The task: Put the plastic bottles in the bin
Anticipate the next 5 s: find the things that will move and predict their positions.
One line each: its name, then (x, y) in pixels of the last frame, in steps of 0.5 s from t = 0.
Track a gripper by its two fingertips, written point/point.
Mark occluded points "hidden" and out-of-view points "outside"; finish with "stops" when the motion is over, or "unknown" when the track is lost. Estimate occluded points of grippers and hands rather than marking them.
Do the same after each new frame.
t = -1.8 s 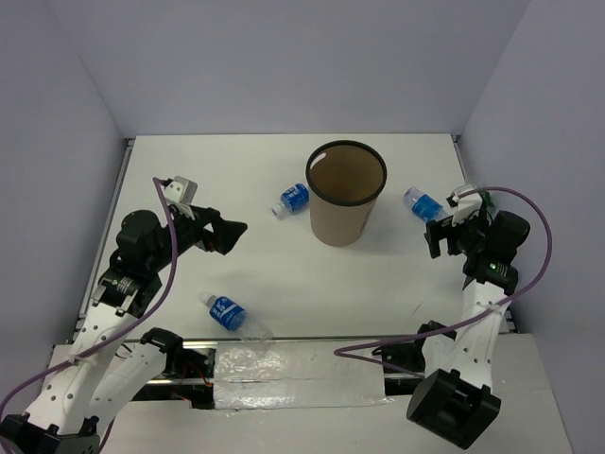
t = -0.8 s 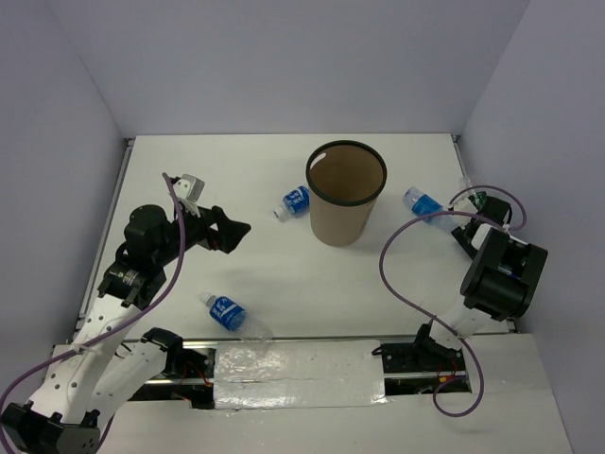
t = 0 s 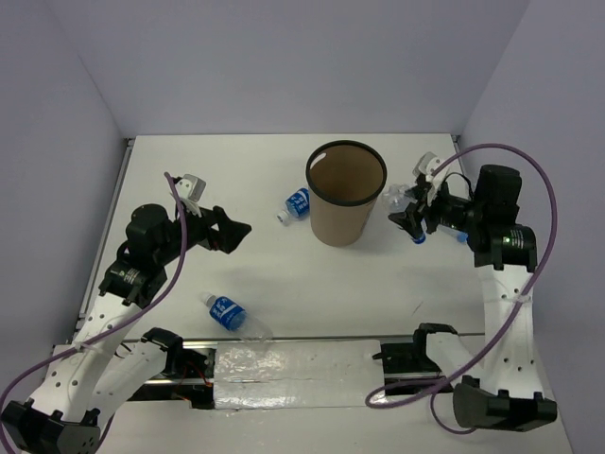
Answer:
small clear bottle with blue cap: (405, 211) (357, 174) (337, 193) hidden hidden hidden hidden hidden hidden hidden hidden
blue-label bottle with white cap: (236, 318) (236, 318) (236, 318) (236, 318) (236, 318) (241, 315) (266, 281) (311, 176) (342, 133) (349, 153) (343, 186)
robot's left gripper: (224, 215)/(250, 225) (224, 215)/(250, 225) (215, 232)/(239, 220) (216, 299)/(245, 280) (221, 325)/(253, 307) (230, 332)/(257, 315) (256, 292)/(279, 281) (304, 173)/(332, 181) (333, 127)/(358, 137) (331, 143)/(364, 158) (310, 158)/(343, 175)
robot's right gripper: (389, 214)/(403, 192) (338, 146)/(350, 126) (341, 156)/(364, 133) (356, 223)/(374, 196) (358, 231)/(376, 201) (363, 236)/(379, 205) (367, 237)/(383, 205) (370, 240)/(387, 207) (372, 239)/(390, 206) (373, 239)/(391, 206) (374, 234)/(393, 203)

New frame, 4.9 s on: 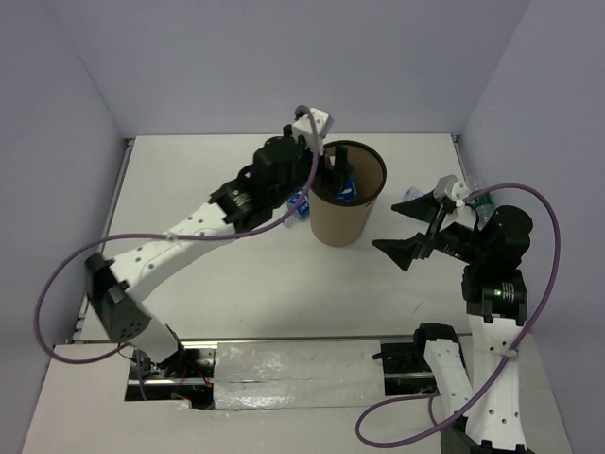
green-label clear bottle: (480, 201) hidden hidden hidden hidden hidden (449, 191) (382, 156) (348, 161) (332, 182) (332, 182)
robot's left gripper: (319, 152)/(353, 166) (265, 211)/(293, 232) (250, 229)/(278, 251) (253, 232)/(281, 253) (253, 232)/(281, 252) (253, 232)/(280, 253) (252, 231)/(280, 252) (252, 231)/(279, 251) (253, 232)/(281, 252) (261, 226)/(285, 238) (279, 184)/(300, 192)
robot's right gripper: (374, 236)/(392, 204) (393, 217)/(419, 194) (440, 216)/(472, 205) (467, 194)/(499, 187) (465, 199)/(491, 193) (477, 200)/(482, 198) (439, 179)/(453, 175) (376, 147)/(387, 137) (341, 149)/(361, 135) (361, 202)/(381, 167) (375, 249)/(385, 211)

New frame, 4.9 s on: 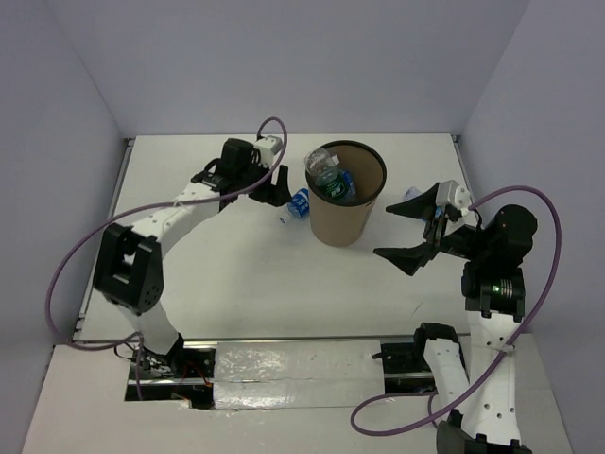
blue-label bottle with white cap: (302, 200) (302, 201) (303, 199) (285, 193) (277, 116) (365, 144) (371, 154) (366, 175) (364, 184) stops
robot's left gripper: (270, 190)/(292, 198) (287, 187)/(307, 194) (296, 195)/(314, 201) (276, 193)/(292, 195) (259, 116)/(278, 122) (354, 145)/(372, 159) (356, 147)/(377, 158) (348, 153)/(379, 169) (334, 143)/(367, 163) (243, 188)/(276, 205) (243, 229)/(271, 244)
robot's right gripper: (374, 246)/(385, 207) (379, 245)/(389, 211) (380, 245)/(389, 212) (380, 245)/(390, 211) (381, 245)/(391, 212) (386, 241)/(399, 209) (391, 237)/(407, 208) (395, 232)/(412, 206) (408, 219)/(435, 201) (441, 229)/(470, 216) (420, 207)/(443, 191)

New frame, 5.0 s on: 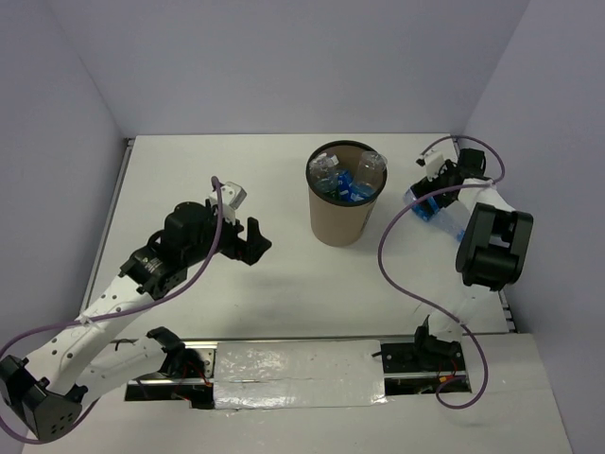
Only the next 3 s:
light-blue-label bottle with blue cap: (435, 214) (433, 210) (427, 215) (367, 185) (346, 178) (334, 176) (332, 177)
robot's right gripper: (422, 207)/(444, 191) (416, 205)/(421, 201) (406, 206)/(412, 200) (348, 182)/(351, 172) (320, 144)/(324, 137) (323, 184)/(341, 158) (349, 179)/(377, 154)

